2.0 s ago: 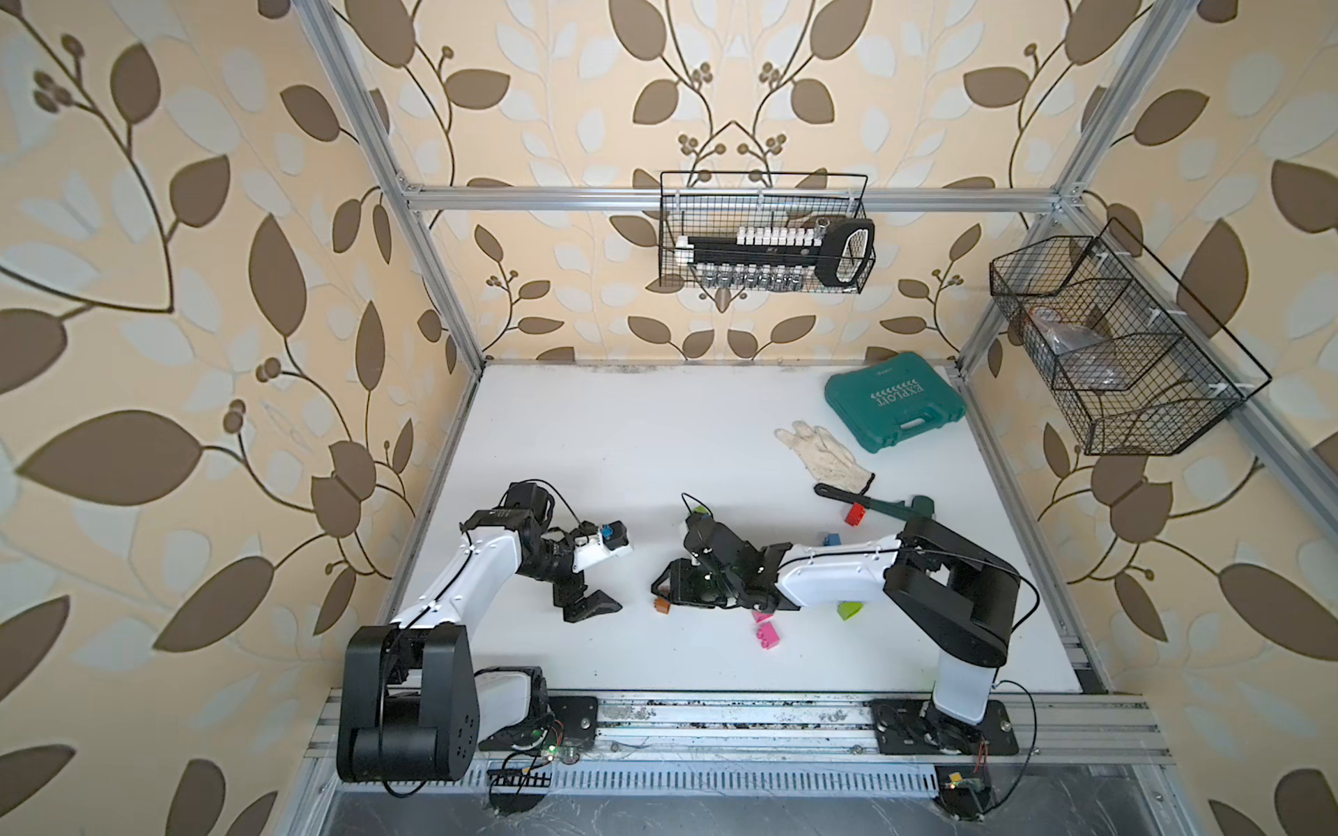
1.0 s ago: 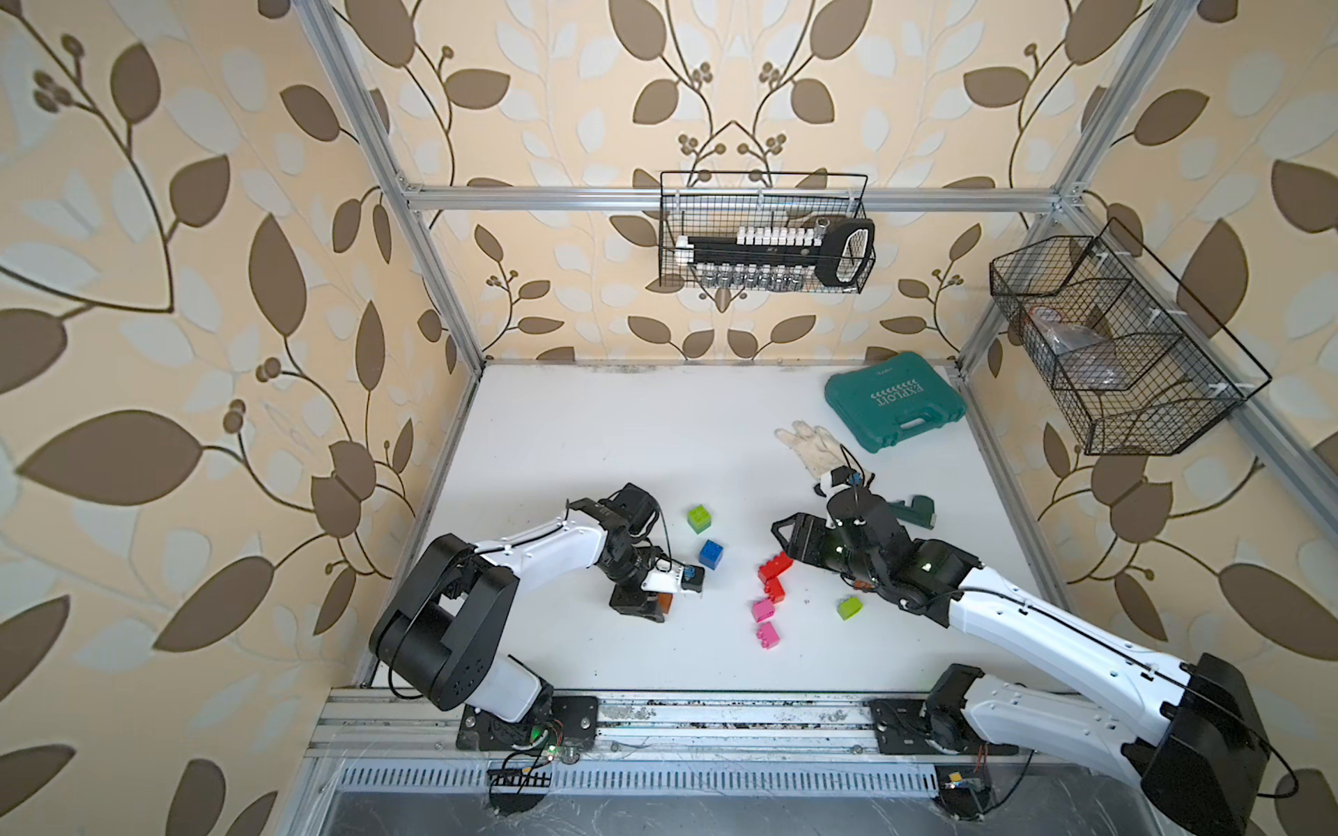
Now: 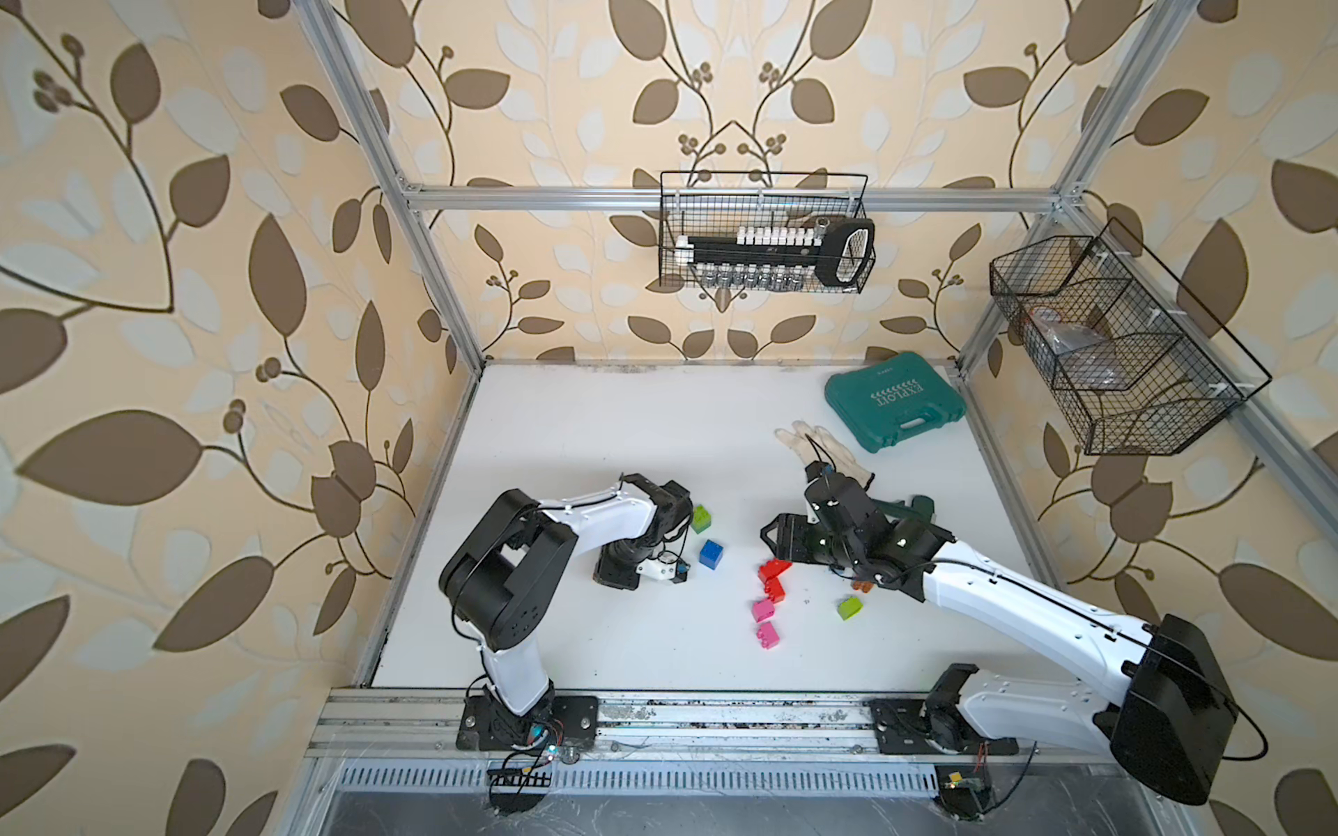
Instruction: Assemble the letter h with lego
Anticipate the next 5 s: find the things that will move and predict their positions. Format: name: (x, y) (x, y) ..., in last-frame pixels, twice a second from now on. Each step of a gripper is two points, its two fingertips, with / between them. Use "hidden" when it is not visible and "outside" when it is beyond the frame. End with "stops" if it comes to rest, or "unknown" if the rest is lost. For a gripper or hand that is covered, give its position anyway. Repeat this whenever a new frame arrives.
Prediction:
small red lego brick: (773, 591) (773, 591) hidden hidden hidden (696, 565) (680, 556) (665, 563) (629, 574) stops
robot's left gripper: (609, 566)/(605, 582) (649, 569)/(649, 601) (635, 528)/(649, 567) (641, 541)/(654, 577) (652, 521)/(663, 558) (667, 521)/(675, 562) (676, 545)/(677, 568) (666, 552)/(666, 570) (628, 571)/(625, 589) (616, 565)/(610, 582) (615, 565)/(610, 582)
robot's right gripper: (765, 534)/(795, 538) (790, 565)/(821, 565) (768, 591)/(798, 587) (766, 585)/(782, 585) (756, 556)/(766, 558) (692, 554)/(700, 559) (670, 541)/(676, 547) (692, 542)/(706, 555) (768, 546)/(788, 555) stops

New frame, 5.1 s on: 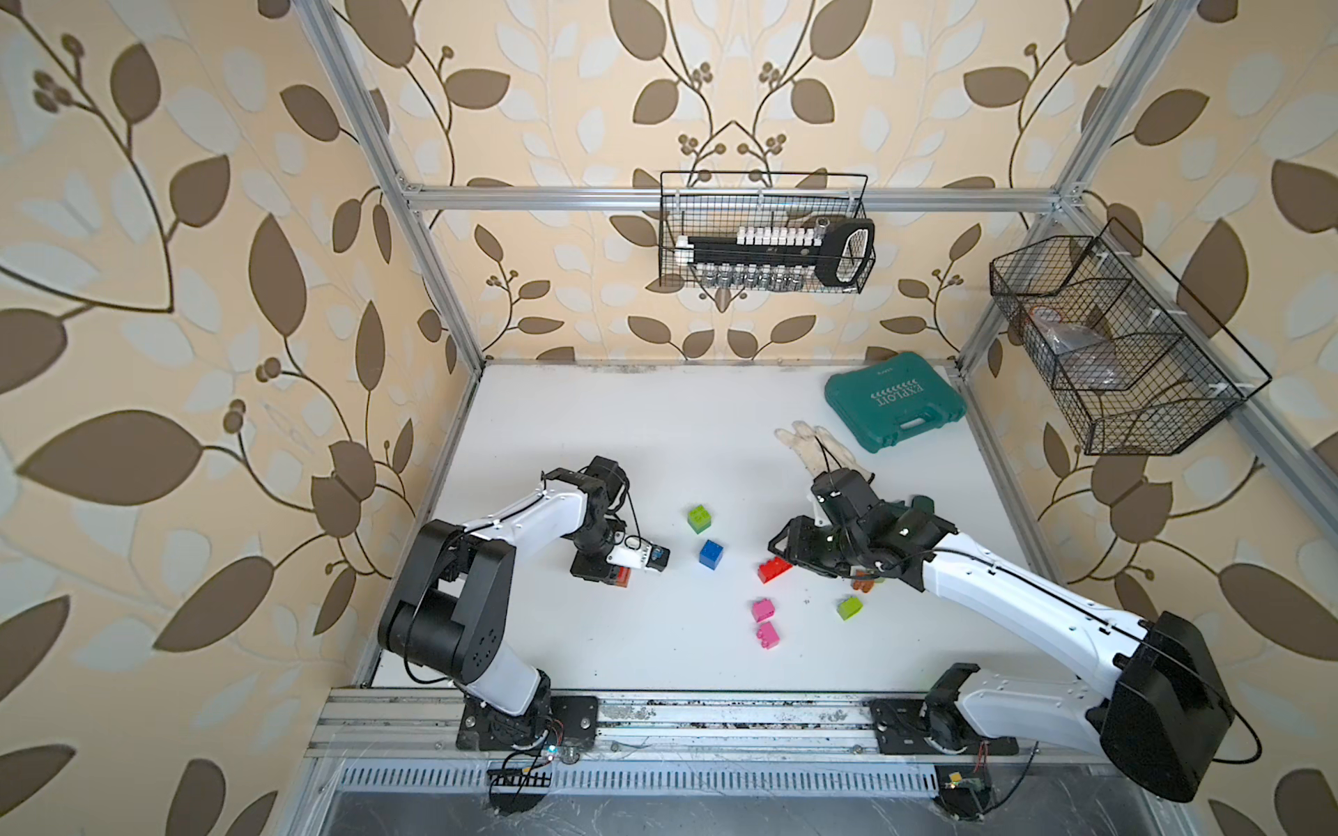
robot's left gripper: (616, 566)/(610, 583) (616, 575)/(611, 594) (622, 570)/(619, 592) (629, 565)/(627, 593) (620, 565)/(619, 589) (622, 566)/(621, 582) (624, 569)/(622, 586) (632, 569)/(631, 586) (635, 571)/(634, 588) (642, 548)/(647, 583) (613, 498)/(641, 535)
robot's right gripper: (772, 548)/(792, 556) (768, 551)/(789, 558) (767, 554)/(788, 562) (763, 556)/(784, 562) (760, 555)/(780, 561) (758, 560)/(778, 565) (752, 563)/(773, 567) (751, 564)/(771, 568) (758, 561)/(781, 564) (786, 568)/(814, 571) (768, 582)/(811, 571)

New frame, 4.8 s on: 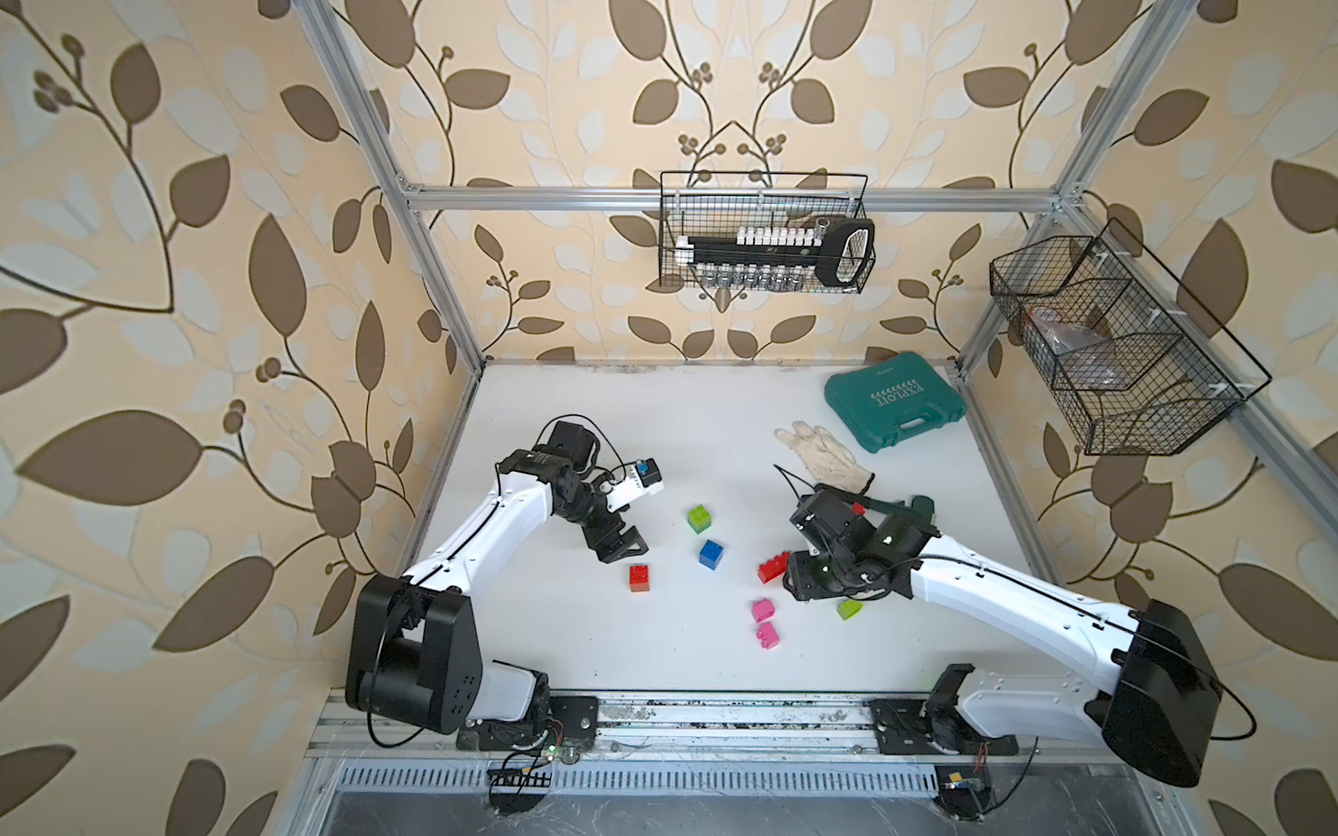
long red lego brick: (773, 568) hidden hidden hidden hidden hidden (688, 535) (677, 528) (667, 525) (661, 532) (655, 539)
robot's left gripper: (627, 509)/(645, 550) (589, 479)/(630, 503) (579, 475)/(624, 490) (612, 482)/(647, 482) (616, 484)/(650, 480) (626, 484)/(658, 478) (656, 504)/(684, 497) (667, 511)/(686, 507) (671, 517)/(684, 515) (670, 511)/(680, 512) (648, 528)/(653, 541)
robot's right gripper: (787, 584)/(814, 581) (759, 581)/(806, 559) (758, 577)/(792, 556) (747, 559)/(778, 540) (753, 577)/(788, 556) (739, 554)/(765, 536) (682, 541)/(703, 512) (662, 524)/(685, 495) (660, 514)/(683, 485) (653, 531)/(689, 484) (730, 532)/(770, 509)

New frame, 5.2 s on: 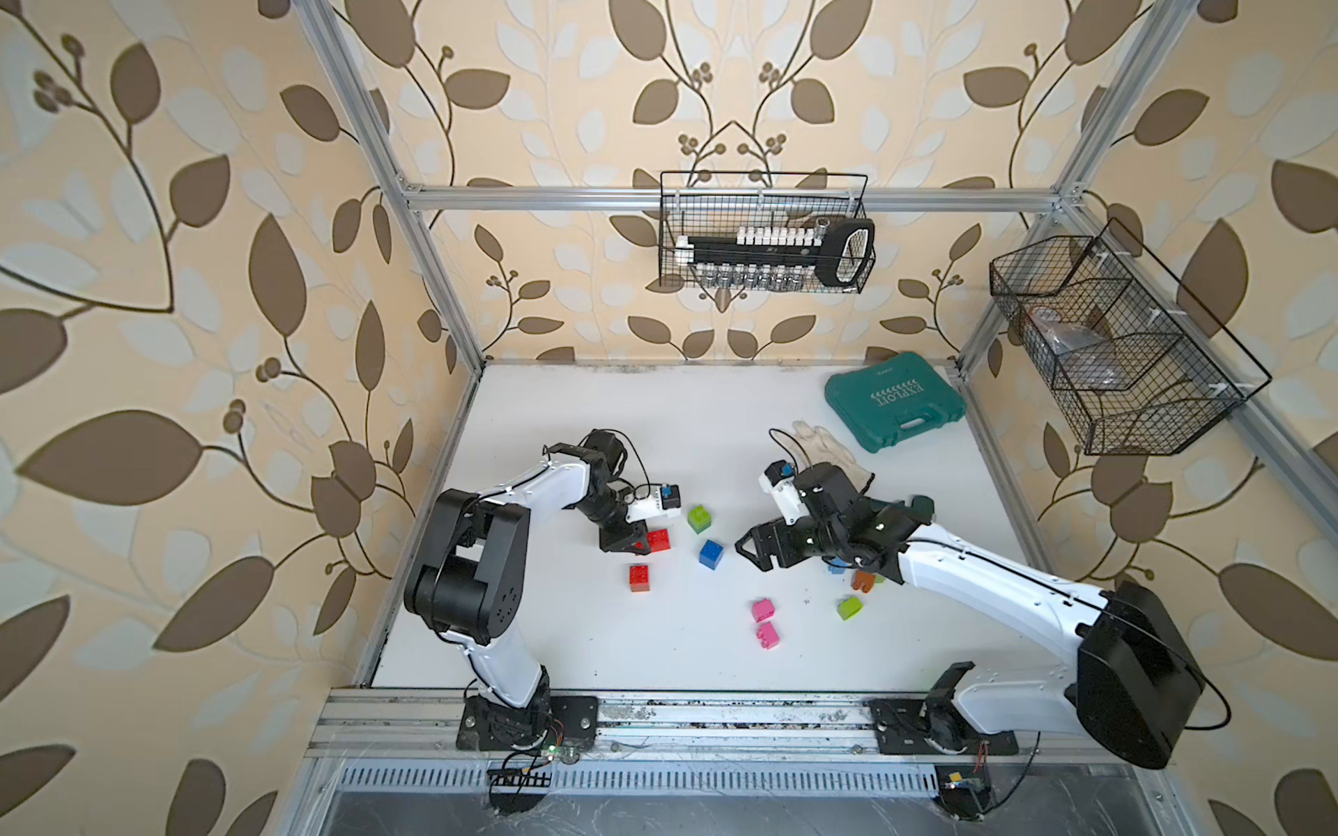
small orange lego brick: (640, 583) (640, 583) (640, 583) hidden hidden hidden (648, 543) (648, 542) (648, 540) hidden (707, 508)
long red lego brick: (652, 541) (648, 545) (648, 545) hidden hidden hidden (648, 547) (646, 546) (646, 544) (676, 498) (704, 507)
robot's left gripper: (645, 537)/(646, 552) (639, 511)/(643, 542) (546, 473)/(585, 485) (525, 493)/(571, 495) stops
robot's right gripper: (739, 548)/(777, 533) (723, 551)/(757, 535) (650, 588)/(665, 549) (631, 587)/(639, 559) (637, 579)/(640, 566) (639, 537)/(643, 524) (639, 544)/(642, 531) (637, 541)/(639, 528) (633, 537)/(635, 525) (663, 491)/(672, 480) (697, 495)/(708, 488)

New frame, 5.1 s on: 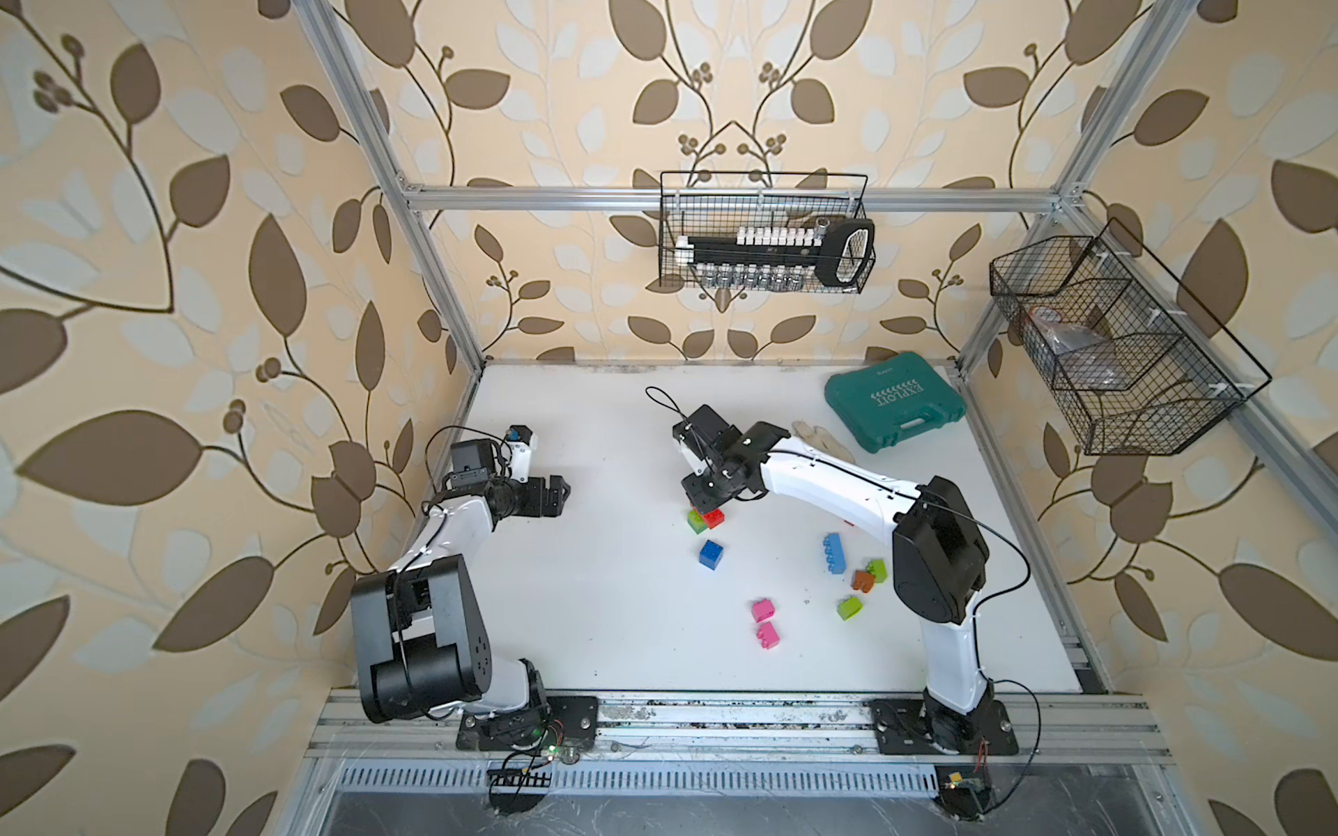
small orange lego brick: (707, 508) (705, 510) (707, 512) (708, 534) (712, 553) (718, 554) (719, 552) (720, 553) (721, 556) (715, 553) hidden
long red lego brick: (709, 512) (705, 514) (707, 518) (704, 538) (709, 557) (716, 558) (717, 556) (718, 557) (719, 560) (712, 557) hidden
robot's right gripper: (696, 497)/(707, 490) (692, 500)/(704, 494) (693, 504)/(704, 497) (699, 521)/(709, 511) (701, 541)/(709, 530) (703, 546)/(711, 535) (707, 544)/(715, 533) (708, 547)/(715, 536) (711, 552)/(717, 540) (704, 551)/(710, 539) (688, 512)/(697, 502)

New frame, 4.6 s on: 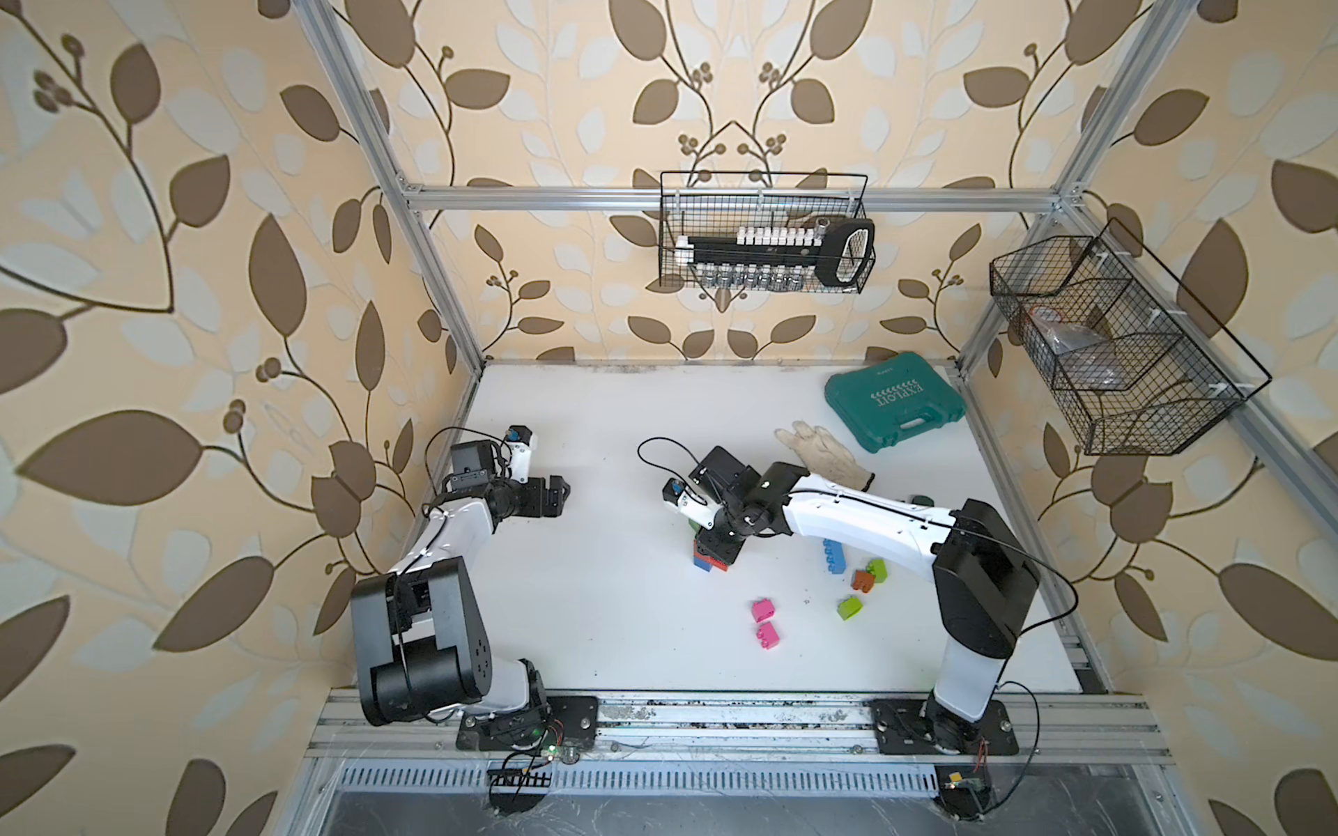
small orange lego brick: (713, 552) hidden hidden hidden hidden hidden hidden hidden (684, 495) stops
long red lego brick: (711, 556) hidden hidden (694, 504) (696, 508) (693, 505) stops
small blue lego brick: (705, 558) hidden hidden hidden hidden hidden (684, 504) stops
robot's right gripper: (702, 550)/(709, 538) (684, 499)/(694, 489) (681, 488)/(692, 480) (679, 488)/(691, 481) (678, 494)/(692, 484) (681, 502)/(700, 488) (686, 508)/(706, 493) (691, 519)/(704, 507) stops

